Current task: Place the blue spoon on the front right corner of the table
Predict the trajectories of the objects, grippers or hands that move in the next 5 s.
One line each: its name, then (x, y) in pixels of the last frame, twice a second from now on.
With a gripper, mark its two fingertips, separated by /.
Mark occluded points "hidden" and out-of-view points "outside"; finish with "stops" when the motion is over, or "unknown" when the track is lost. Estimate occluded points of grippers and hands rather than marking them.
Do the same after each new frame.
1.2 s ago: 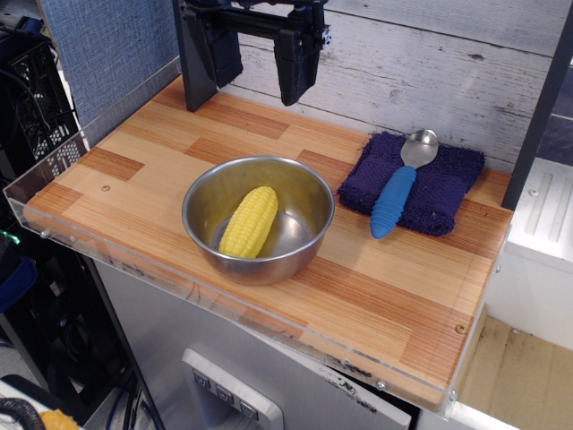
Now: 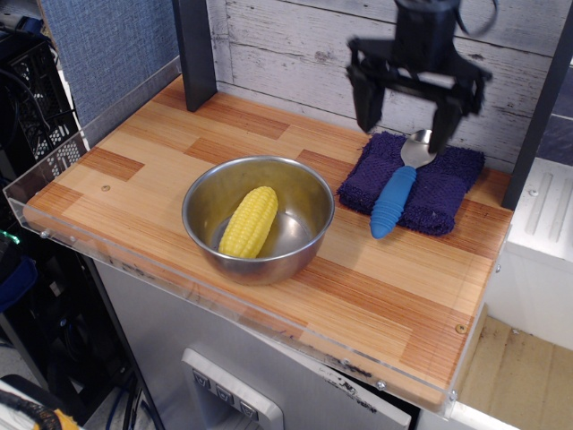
blue-handled spoon: (402, 184) (403, 183) (403, 182) (400, 182) (392, 181) (387, 179) (387, 182) (392, 219) (399, 291) (402, 282) (410, 281)
purple cloth: (411, 182) (411, 181) (411, 181) (407, 181) (401, 180) (397, 180) stops
black robot gripper: (367, 130)/(436, 151) (370, 157)/(438, 177) (374, 184)/(440, 202) (372, 194)/(431, 211) (368, 194)/(414, 208) (364, 193)/(400, 204) (366, 196)/(403, 209) (370, 234)/(408, 247) (369, 306)/(407, 325) (375, 297)/(414, 313) (385, 294)/(424, 308)

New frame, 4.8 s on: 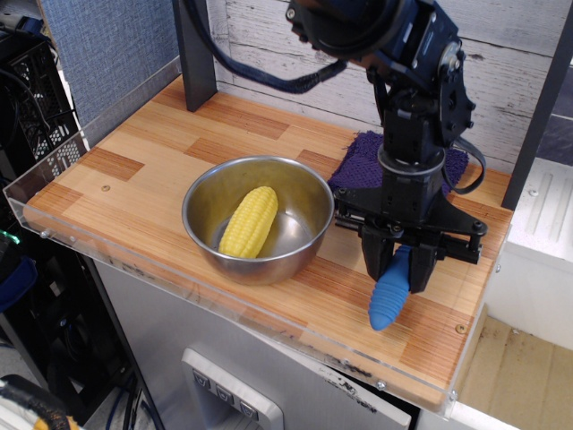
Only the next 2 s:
blue-handled spoon: (400, 265) (423, 300) (432, 311) stops
black robot gripper: (377, 279)/(416, 291) (395, 314)/(433, 329) (388, 323)/(438, 346) (356, 298)/(430, 331) (340, 236)/(422, 270)

